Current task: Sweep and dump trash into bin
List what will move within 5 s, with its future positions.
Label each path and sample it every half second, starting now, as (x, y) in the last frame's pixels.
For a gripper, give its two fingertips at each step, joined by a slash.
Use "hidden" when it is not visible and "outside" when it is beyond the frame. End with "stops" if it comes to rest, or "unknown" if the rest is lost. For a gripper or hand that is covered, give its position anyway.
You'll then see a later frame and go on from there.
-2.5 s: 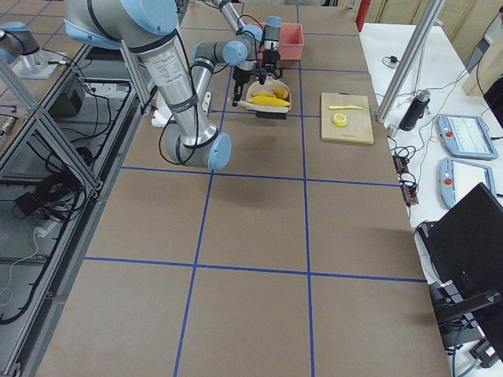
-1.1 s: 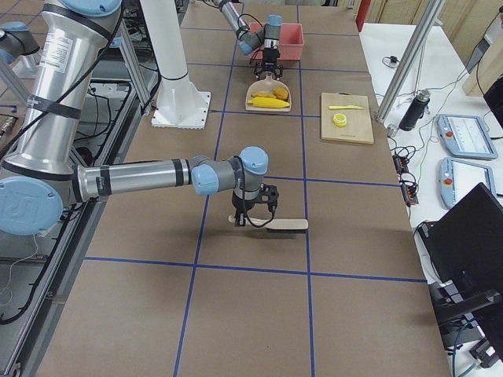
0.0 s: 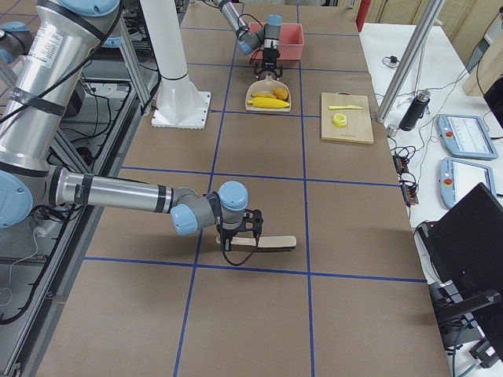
robot's right gripper: (226, 238)/(226, 245) (226, 240)/(226, 247) (226, 233)/(225, 248) (231, 216)/(229, 239) (233, 211)/(231, 235) (236, 216)/(234, 240) (242, 217)/(241, 242) (243, 220)/(241, 245) (239, 218)/(237, 243) (236, 221)/(233, 247) (235, 222)/(232, 248)

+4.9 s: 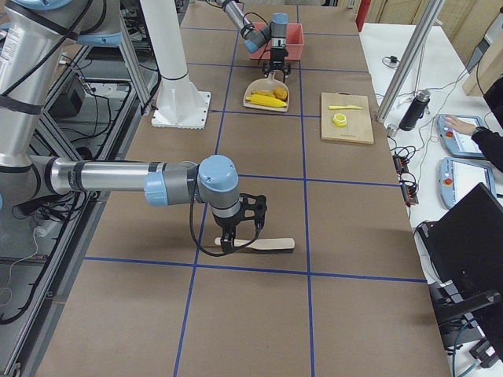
beige dustpan: (266, 93) (266, 93) (267, 93) (271, 92) (275, 91) (277, 91) (277, 92) (278, 93) (278, 93) (278, 92) (280, 88)
yellow corn cob: (266, 101) (266, 100) (267, 100) (271, 99) (275, 98) (277, 98) (277, 100) (278, 101) (278, 100) (279, 99) (281, 94)
brown potato: (281, 93) (281, 93) (281, 93) (284, 92) (287, 91) (289, 91) (289, 92) (289, 93) (289, 92) (289, 91) (292, 87)
tan ginger root: (263, 93) (263, 93) (263, 93) (267, 93) (270, 93) (273, 93) (272, 94) (272, 95) (272, 94) (273, 94) (275, 89)
robot's right gripper: (235, 222)/(232, 248) (235, 222)/(231, 248) (234, 223)/(230, 249) (234, 223)/(230, 250) (234, 223)/(230, 250) (224, 228)/(220, 256) (218, 234)/(211, 263) (213, 239)/(205, 268) (211, 252)/(200, 282) (232, 261)/(225, 291) (237, 259)/(230, 288)

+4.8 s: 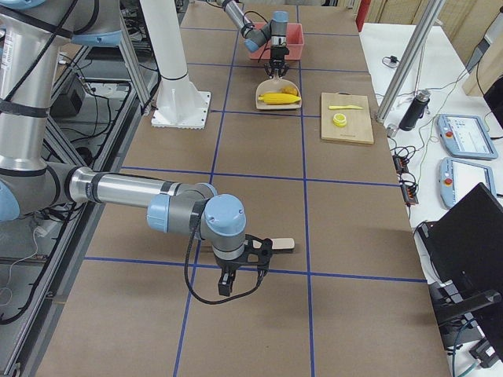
beige dustpan: (278, 92) (283, 83) (287, 74) (290, 62) (288, 43) (286, 24) (284, 13) (283, 9) (282, 6) stops
yellow corn cob: (279, 98) (284, 89) (289, 80) (292, 68) (290, 48) (288, 28) (286, 17) (284, 13) (283, 9) (285, 6) (287, 7)
brown potato: (289, 91) (294, 82) (299, 72) (301, 60) (297, 39) (293, 19) (290, 8) (288, 4) (286, 2) hidden hidden
tan ginger root: (273, 93) (278, 85) (283, 76) (285, 64) (283, 44) (280, 25) (278, 14) (277, 10) (276, 6) stops
robot's left gripper: (275, 85)/(275, 85) (276, 83)/(276, 83) (279, 77)/(279, 77) (289, 56)/(289, 56) (292, 33)/(292, 33) (280, 17)/(280, 17) (266, 9)/(266, 9) (266, 6)/(266, 6) (268, 5)/(268, 5) (270, 2)/(270, 2) (276, 0)/(276, 0)
robot's right gripper: (236, 260)/(229, 289) (236, 259)/(230, 289) (237, 258)/(231, 288) (239, 255)/(233, 284) (239, 252)/(233, 281) (238, 250)/(232, 279) (238, 249)/(231, 278) (238, 248)/(231, 277) (236, 249)/(229, 278) stops

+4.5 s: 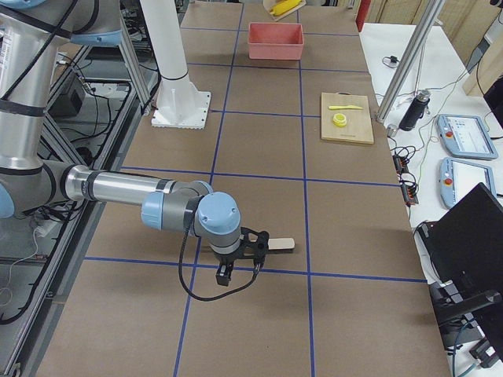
beige dustpan: (283, 4) (285, 5) (286, 5) (288, 6) (289, 6) (291, 6) (296, 7) (302, 8) (298, 28) (290, 59) (283, 73)
yellow corn cob: (285, 6) (287, 7) (289, 7) (289, 11) (284, 27) (280, 41) hidden hidden hidden hidden hidden
brown potato: hidden hidden hidden (290, 5) (287, 22) (285, 36) (287, 38) stops
robot's left gripper: (270, 2)/(270, 2) (276, 0)/(276, 0) outside outside outside outside outside outside (291, 22)/(291, 22) (286, 51)/(286, 51) (275, 73)/(275, 73)
robot's right gripper: (235, 249)/(228, 278) (233, 251)/(226, 280) (231, 253)/(223, 282) (231, 252)/(223, 282) (231, 252)/(223, 281) (231, 252)/(223, 281) (231, 252)/(223, 281) (232, 252)/(224, 281) (232, 253)/(224, 282) (230, 254)/(222, 283) (228, 257)/(221, 286)

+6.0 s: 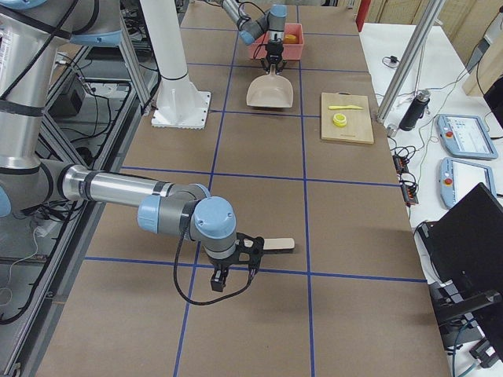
robot's left gripper: (272, 81)/(272, 81) (272, 81)/(272, 81) (272, 82)/(272, 82) (270, 83)/(270, 83) (269, 85)/(269, 85) (277, 88)/(266, 87) (281, 82)/(265, 81) (289, 67)/(272, 68) (307, 43)/(292, 46) (319, 14)/(310, 20) (303, 3)/(297, 8)
robot's right gripper: (230, 255)/(223, 284) (230, 256)/(223, 285) (230, 257)/(222, 286) (231, 264)/(223, 293) (240, 265)/(234, 294) (243, 262)/(237, 291) (254, 254)/(248, 283) (257, 251)/(251, 280) stops

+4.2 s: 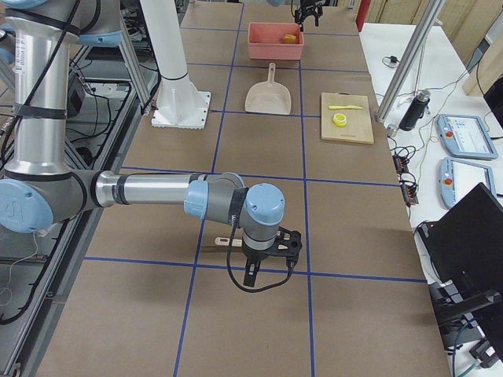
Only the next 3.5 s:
robot's left gripper: (315, 29)/(302, 34) (314, 7)/(307, 13) (293, 3)/(287, 8) outside/(270, 4) outside outside stops

